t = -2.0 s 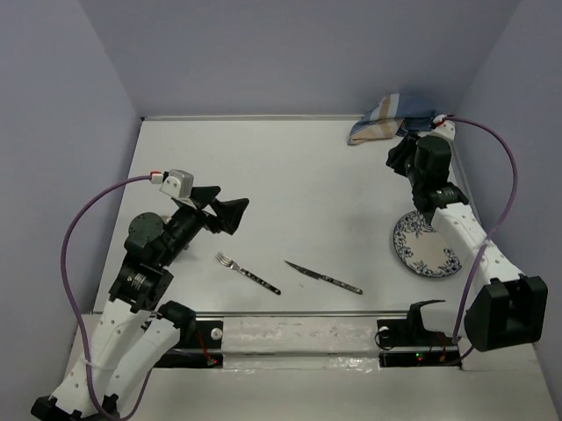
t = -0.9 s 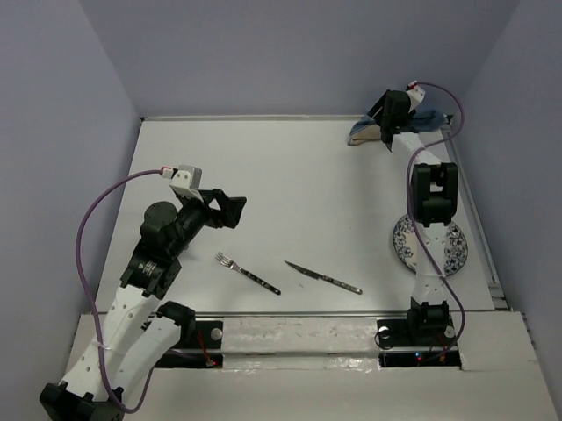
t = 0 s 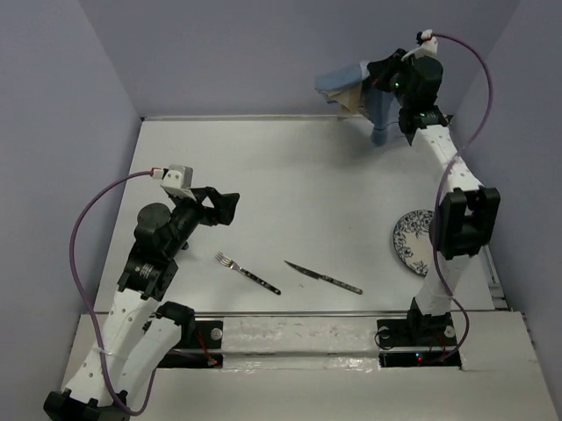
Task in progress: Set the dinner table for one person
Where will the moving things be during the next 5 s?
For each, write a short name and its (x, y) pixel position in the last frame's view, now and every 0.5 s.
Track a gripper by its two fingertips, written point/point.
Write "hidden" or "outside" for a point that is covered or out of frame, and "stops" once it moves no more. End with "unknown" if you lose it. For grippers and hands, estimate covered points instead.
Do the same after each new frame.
blue and tan plaid placemat: (362, 95) (300, 182) (288, 200) (288, 200) (288, 200) (288, 200) (288, 200) (288, 200) (287, 202) (266, 158) (270, 118)
robot's left gripper: (209, 188)/(237, 193) (204, 189)/(230, 188) (241, 209)/(262, 203) (262, 188)/(283, 183) (248, 153)/(264, 144) (249, 145)/(265, 134) (253, 142)/(262, 137) (250, 145)/(262, 138) (254, 144)/(254, 144) (232, 88)/(232, 88) (200, 17)/(200, 17)
robot's right gripper: (370, 65)/(370, 65) (316, 188)/(333, 192) (328, 185)/(340, 186) (311, 218)/(325, 215) (294, 234)/(309, 227) (291, 236)/(305, 230) (291, 234)/(299, 230) (296, 229)/(296, 229) (303, 215)/(303, 215) (336, 159)/(336, 159) (379, 85)/(379, 85)

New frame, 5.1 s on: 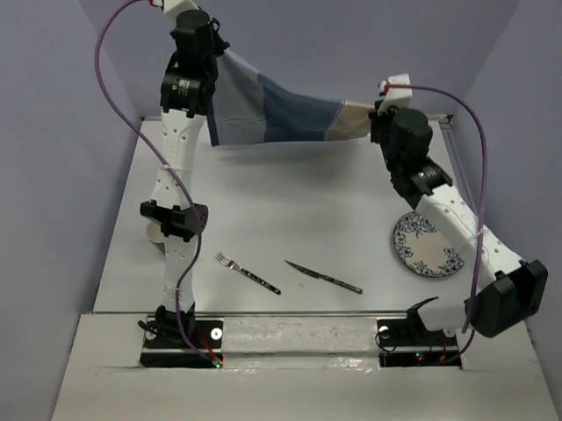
blue and tan plaid placemat: (272, 111) (289, 155) (289, 163) (288, 154) (284, 139) (289, 123) (287, 192) (293, 201) (293, 201) (292, 200) (288, 191)
robot's left gripper: (211, 32)/(211, 32) (222, 152)/(222, 152) (211, 142)/(211, 142) (176, 77)/(176, 77) (186, 60)/(186, 60) (203, 143)/(203, 143) (207, 205)/(218, 196) (205, 198)/(219, 189) (218, 183)/(235, 176) (193, 163)/(215, 160) (188, 172)/(211, 169)
robot's right gripper: (376, 112)/(376, 112) (357, 193)/(357, 193) (370, 162)/(370, 162) (404, 92)/(404, 92) (385, 68)/(385, 68) (376, 149)/(376, 149) (363, 211)/(375, 213) (359, 203)/(379, 207) (293, 211)/(305, 208) (253, 208)/(262, 205) (248, 195)/(263, 193)

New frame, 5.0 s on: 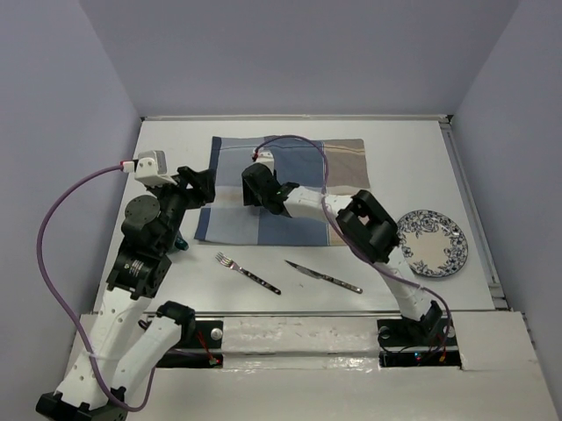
blue floral plate: (430, 244) (430, 244) (430, 244) (426, 238) (392, 210) (337, 183) (277, 193) (270, 193) stops
robot's left gripper: (188, 172)/(211, 169) (208, 188)/(230, 190) (217, 200)/(240, 209) (216, 203)/(239, 212) (219, 200)/(243, 208) (207, 193)/(233, 197) (196, 190)/(222, 190) (194, 190)/(221, 190) (190, 190)/(217, 189) (139, 186)/(171, 176) (120, 191)/(151, 179)
robot's right gripper: (248, 195)/(263, 193) (379, 173)/(393, 182) (469, 237)/(477, 263) (446, 244)/(450, 267) (433, 242)/(433, 242) (393, 189)/(393, 189) (300, 188)/(300, 188) (296, 189)/(296, 189) (292, 178)/(309, 182) (193, 240)/(206, 221) (180, 250)/(189, 235)

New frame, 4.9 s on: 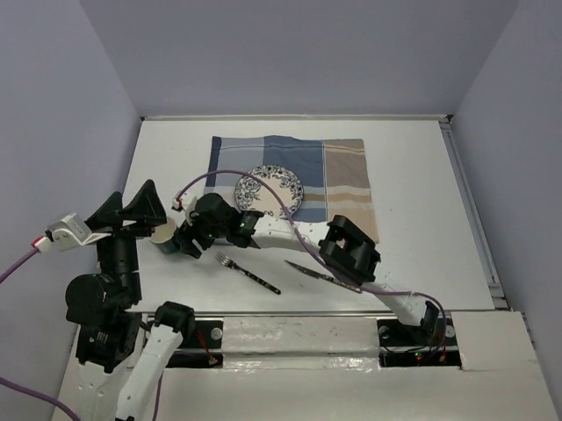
dark green mug: (166, 235) (172, 224) (271, 146) (351, 137) (353, 149) stops
fork with dark handle: (249, 274) (249, 274) (249, 274) (249, 274) (249, 274) (249, 274) (249, 274) (249, 273) (248, 267) (231, 228) (227, 176)
robot's left gripper: (118, 190)/(149, 179) (134, 193)/(164, 183) (168, 173)/(198, 169) (203, 187)/(231, 187) (203, 187)/(231, 188) (201, 187)/(229, 188) (194, 186)/(223, 188) (194, 186)/(222, 188) (190, 185)/(219, 186) (167, 186)/(198, 182) (165, 193)/(196, 188)
robot's right gripper: (181, 251)/(191, 234) (179, 236)/(180, 234) (259, 169)/(262, 168) (350, 148)/(353, 148) (352, 159)/(355, 159) (341, 142)/(362, 143) (292, 272)/(305, 262) (260, 286)/(271, 274) (260, 280)/(260, 280) (239, 234)/(239, 234) (230, 190)/(230, 190)

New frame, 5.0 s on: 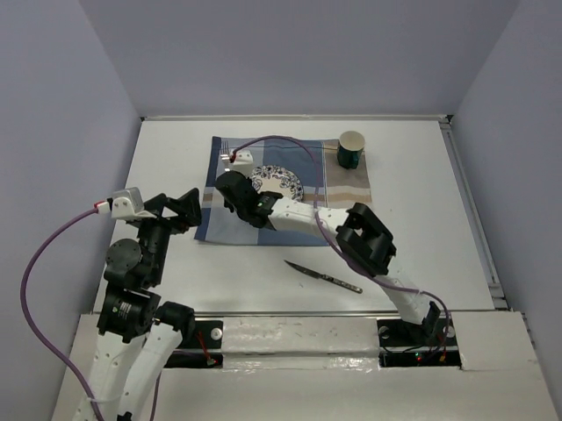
fork with dark handle: (227, 175) (224, 183) (224, 192) stops
knife with dark handle: (324, 277) (324, 277) (324, 277) (324, 277) (324, 277) (324, 275) (315, 269) (308, 203) (318, 187) (326, 187) (326, 187)
robot's left gripper: (164, 193)/(195, 188) (167, 194)/(198, 190) (167, 194)/(198, 190) (166, 194)/(197, 190) (166, 194)/(197, 191) (166, 194)/(197, 191) (165, 194)/(196, 190) (166, 193)/(197, 189) (168, 192)/(199, 189) (173, 191)/(204, 188) (177, 190)/(207, 186)
robot's right gripper: (230, 189)/(230, 189) (224, 198)/(224, 198) (214, 201)/(229, 202) (277, 219)/(295, 214) (327, 283)/(352, 276) (331, 284)/(341, 280) (322, 298)/(322, 298) (309, 225)/(309, 225) (322, 196)/(322, 196) (322, 194)/(334, 195) (333, 170)/(347, 170)

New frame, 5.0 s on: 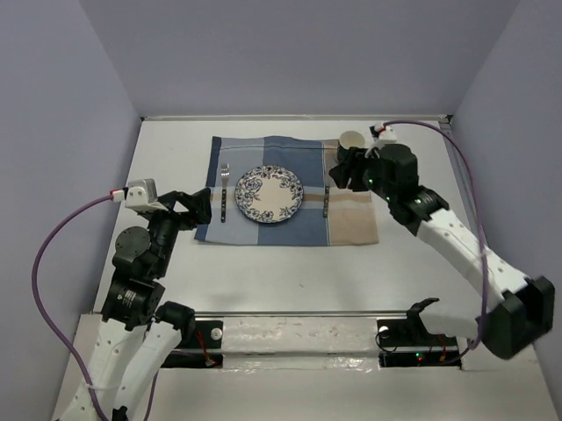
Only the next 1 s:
robot's left gripper: (177, 190)/(207, 187) (179, 175)/(209, 178) (195, 166)/(224, 175)
robot's right gripper: (330, 171)/(345, 171) (356, 197)/(377, 187) (406, 197)/(430, 191)

